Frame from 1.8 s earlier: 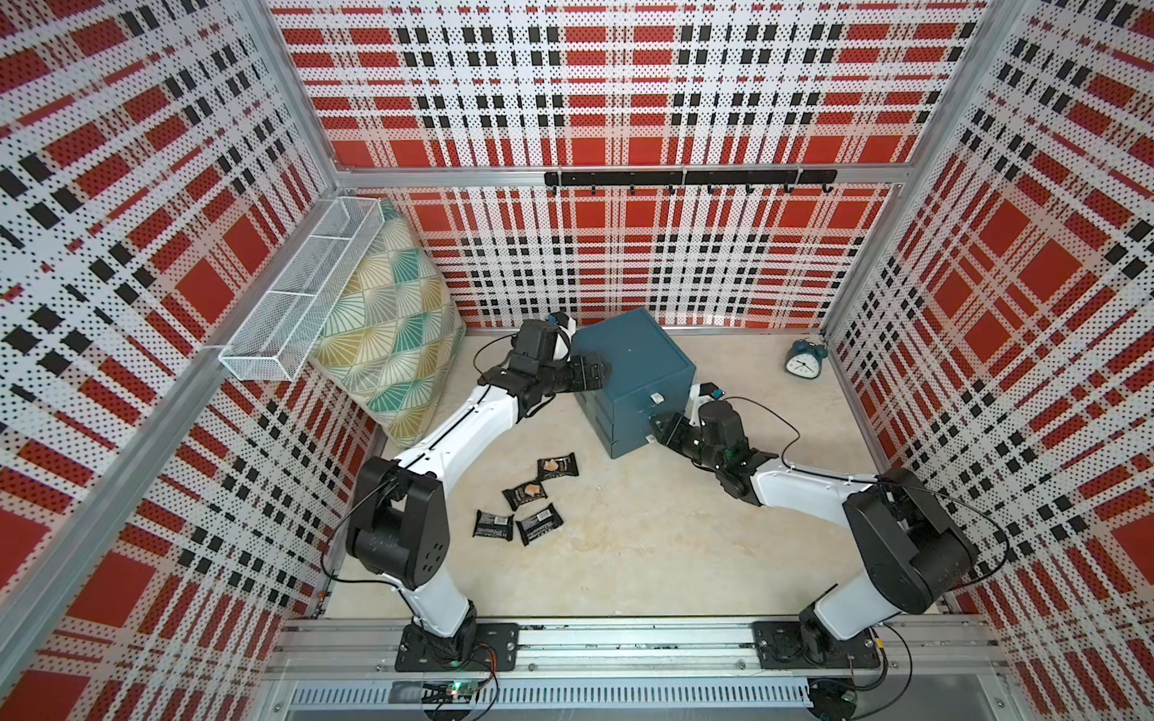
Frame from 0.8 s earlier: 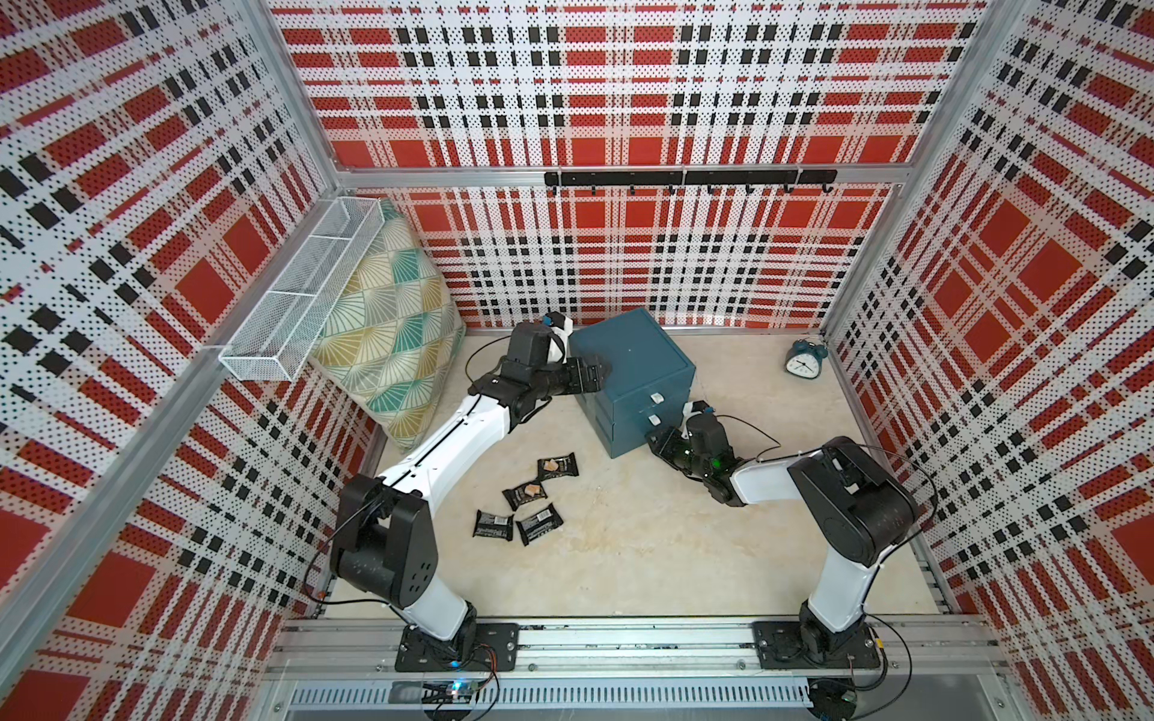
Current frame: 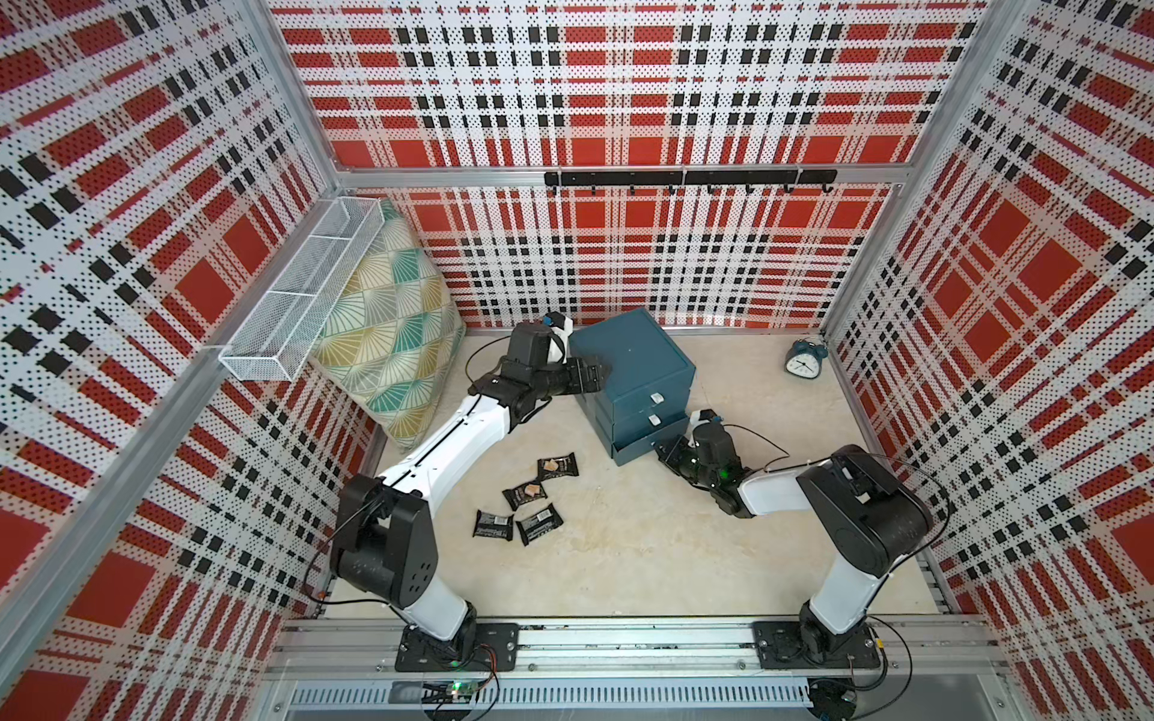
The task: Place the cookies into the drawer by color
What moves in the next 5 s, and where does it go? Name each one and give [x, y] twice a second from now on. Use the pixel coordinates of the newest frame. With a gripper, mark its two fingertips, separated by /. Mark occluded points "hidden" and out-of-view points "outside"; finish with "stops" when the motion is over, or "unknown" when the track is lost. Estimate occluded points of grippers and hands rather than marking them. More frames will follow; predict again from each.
teal drawer: [638, 422] [655, 446] [661, 455] stops
black cookie packet with white print: [539, 523] [539, 523] [539, 523] [539, 523] [539, 523] [539, 523] [539, 523] [539, 523] [541, 523] [550, 522] [581, 505]
robot's left gripper: [573, 371]/[611, 368] [572, 373]/[610, 369] [567, 371]/[607, 368] [578, 380]/[622, 381] [562, 459]/[604, 454] [527, 498]/[559, 481] [508, 530]/[532, 510] [514, 520]/[533, 505] [518, 521]/[537, 507] [522, 520]/[542, 507] [522, 497]/[556, 476]
robot's right gripper: [656, 444]/[658, 446] [677, 476]/[679, 477] [682, 483]/[704, 495] [698, 474]/[733, 482] [680, 500]/[711, 494] [644, 526]/[675, 510] [618, 519]/[640, 508] [579, 515]/[595, 509] [557, 520]/[569, 516] [557, 523]/[559, 523] [582, 498]/[584, 497]

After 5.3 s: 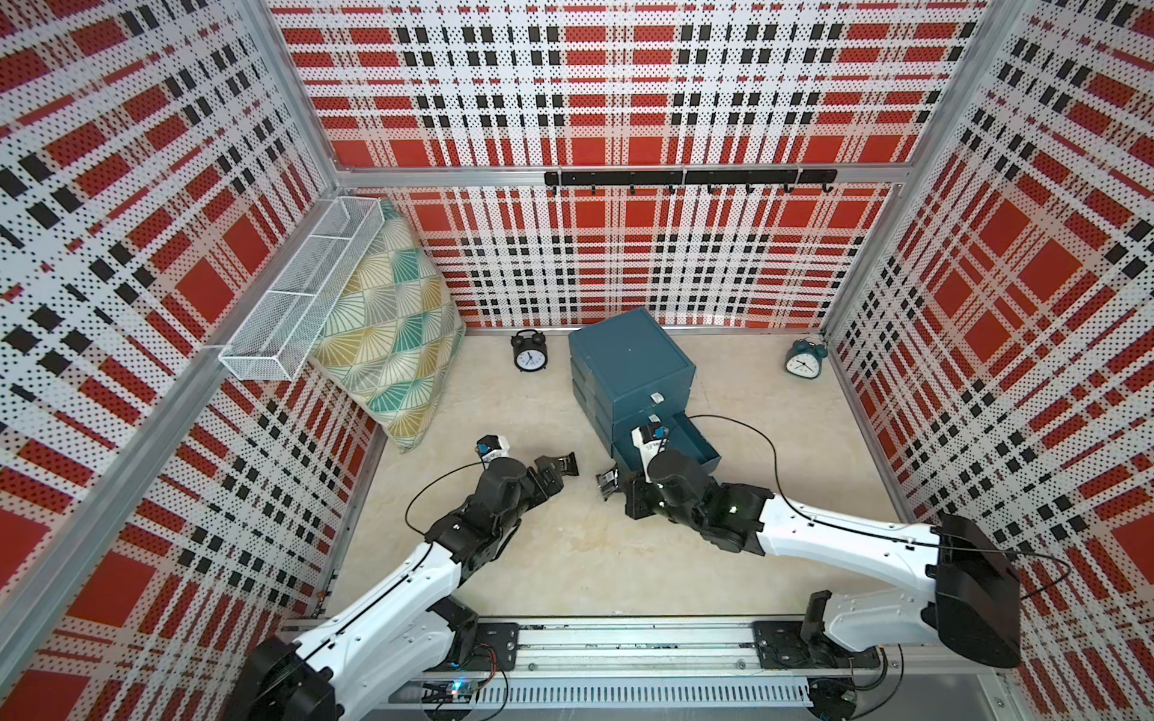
black cookie packet with white print: [613, 481] [673, 460] [682, 460] stops
black and orange cookie packet: [557, 465] [557, 465] [557, 465] [569, 484] [588, 515] [591, 526] [590, 532] [590, 530] [585, 532] [580, 535] [575, 538]
robot's left gripper: [520, 482]/[557, 462] [517, 460]/[548, 442] [531, 448]/[552, 439] [549, 458]/[569, 453] [570, 493]/[592, 492] [553, 514]/[573, 509] [559, 523]/[578, 517] [567, 531]/[580, 527] [568, 525]/[577, 523] [567, 522]/[574, 519] [561, 519]/[568, 517]
robot's right gripper: [619, 480]/[622, 480] [676, 453]/[679, 453] [682, 452]/[703, 453] [684, 458]/[704, 458] [666, 489]/[684, 485] [634, 517]/[646, 511] [607, 519]/[618, 513] [607, 523]/[613, 520] [604, 531]/[613, 528] [597, 545]/[608, 540] [595, 547]/[600, 543]

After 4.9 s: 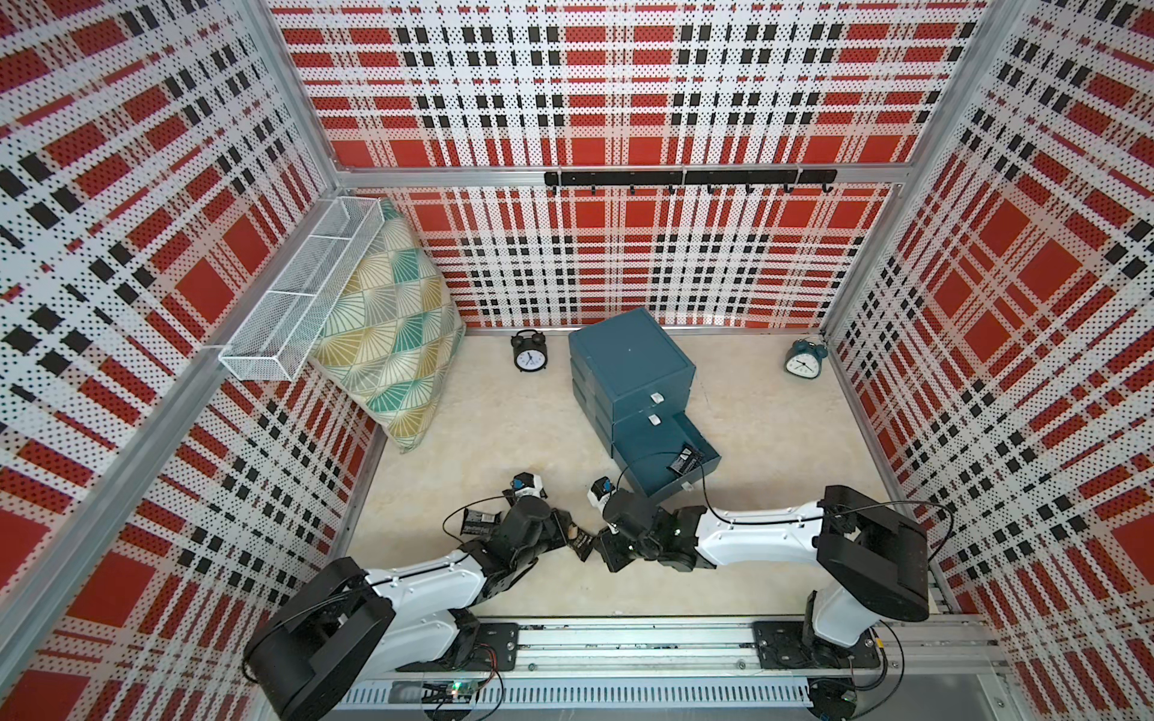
black and orange cookie packet: [575, 537] [575, 539] [575, 541] [574, 541] [574, 542] [592, 531] [639, 492] [667, 461] [645, 462] stops
robot's left gripper: [561, 519]/[569, 517] [562, 519]/[568, 517] [561, 519]/[568, 517] [559, 520]/[565, 518] [560, 521]/[566, 518] [552, 521]/[575, 512] [567, 488]/[603, 481] [574, 482]/[614, 479] [534, 481]/[572, 468] [505, 483]/[537, 466] [503, 489]/[528, 474]
robot's right gripper: [594, 547]/[600, 543] [587, 545]/[596, 540] [585, 548]/[596, 542] [590, 553]/[604, 548] [587, 549]/[591, 548] [598, 534]/[601, 534] [644, 490]/[646, 489] [664, 459]/[667, 458] [638, 464]/[648, 462] [647, 470]/[666, 467] [622, 492]/[641, 484]

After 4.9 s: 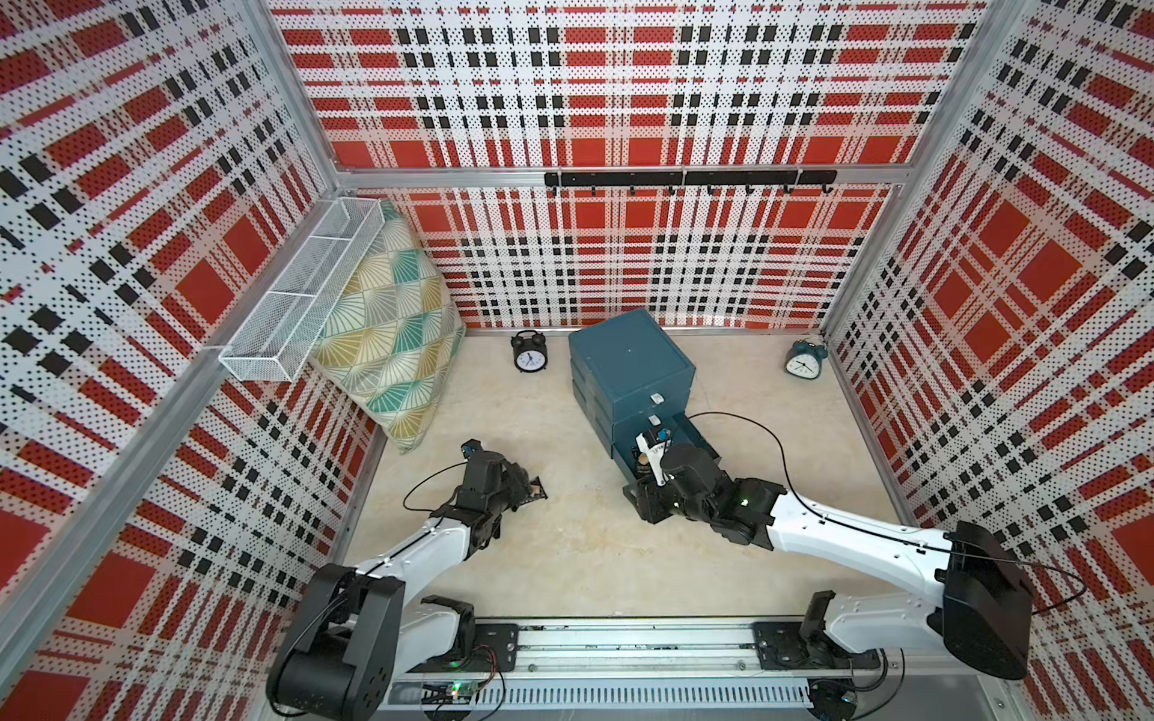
black and orange cookie packet: [526, 492] [554, 488] hidden hidden hidden hidden hidden hidden hidden [658, 445] [658, 445]
robot's left gripper: [500, 488]/[526, 473] [543, 498]/[569, 488] [543, 487]/[584, 475] [550, 487]/[574, 483] [565, 487]/[580, 486] [608, 477]/[623, 478] [655, 452]/[669, 454] [665, 441]/[680, 444] [638, 437]/[677, 443] [565, 452]/[610, 445] [499, 490]/[535, 466]
robot's right gripper: [624, 490]/[644, 482] [617, 497]/[636, 489] [620, 500]/[651, 488] [629, 497]/[670, 484] [635, 496]/[677, 485] [669, 484]/[711, 483] [688, 479]/[732, 486] [697, 479]/[741, 489] [695, 485]/[738, 491] [665, 498]/[699, 488] [614, 532]/[645, 506]

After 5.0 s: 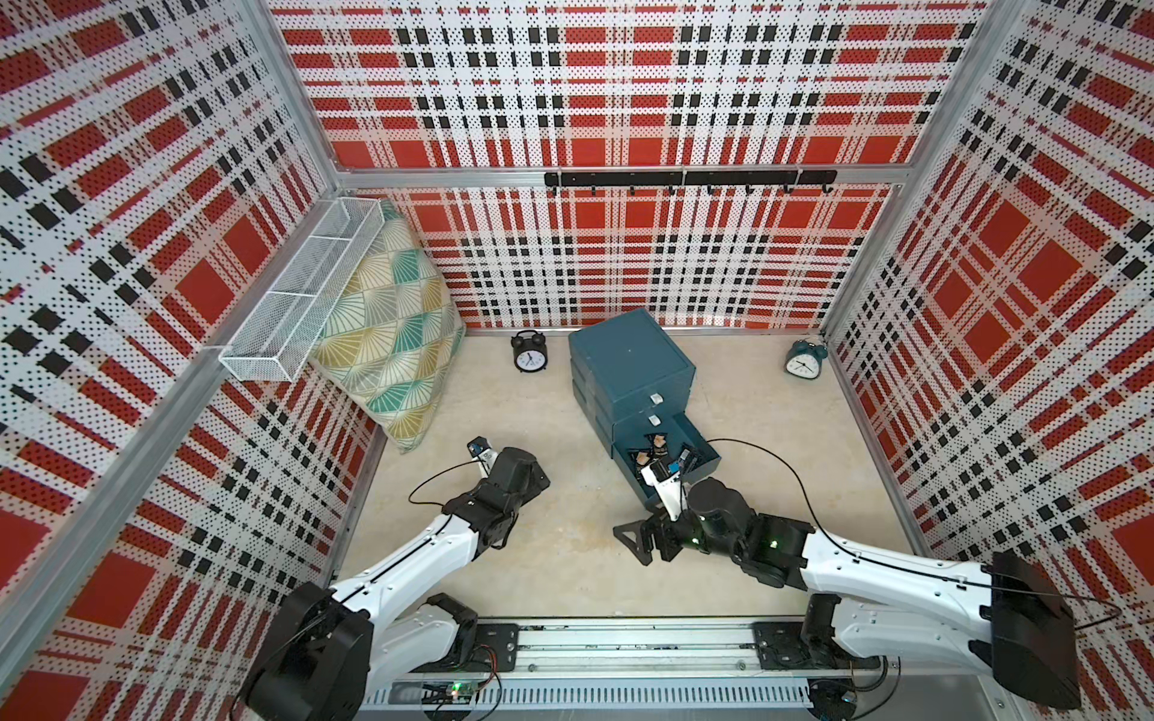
black cookie packet with white print: hidden [481, 523] [483, 534] [517, 541] [557, 533] [564, 532] [565, 531] [569, 530] [587, 514] [618, 490] [667, 451]
robot's left gripper: [499, 490]/[535, 466] [458, 514]/[485, 483] [463, 533]/[485, 505] [507, 533]/[528, 512] [534, 524]/[557, 501] [526, 530]/[544, 516] [536, 536]/[546, 529] [546, 532]/[547, 532] [578, 502]/[579, 501] [614, 481]/[615, 481] [660, 440]/[662, 440]
robot's right gripper: [614, 532]/[645, 506] [599, 543]/[630, 514] [598, 543]/[630, 514] [600, 538]/[633, 511] [605, 534]/[635, 512] [600, 536]/[621, 523] [585, 536]/[603, 526] [589, 535]/[606, 525] [608, 519]/[630, 508] [646, 497]/[685, 487] [683, 488]/[727, 489]

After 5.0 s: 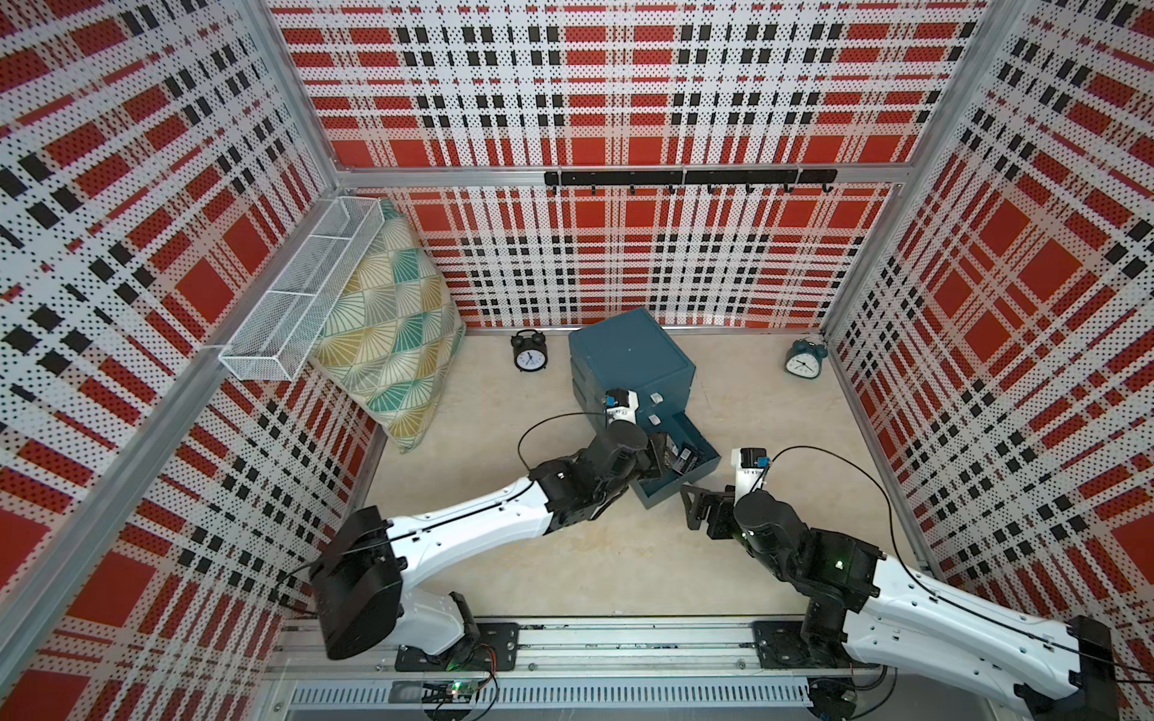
black cookie packet with white print: [667, 451] [707, 452] [701, 440] hidden hidden hidden hidden [673, 429] stops
robot's left gripper: [660, 440]/[662, 440] [698, 437]/[700, 437] [684, 429]/[686, 429] [681, 425]/[682, 425] [681, 421]/[683, 421] [680, 427]/[686, 428] [671, 422]/[695, 425] [634, 395]/[683, 398] [568, 362]/[608, 352] [568, 363]/[602, 350] [568, 372]/[600, 363]
robot's right gripper: [683, 488]/[727, 489] [704, 486]/[749, 493] [708, 488]/[754, 496] [707, 489]/[752, 496] [705, 489]/[751, 497] [705, 489]/[751, 497] [704, 490]/[749, 498] [690, 492]/[733, 493] [672, 501]/[716, 497] [680, 499]/[705, 501] [676, 490]/[687, 492]

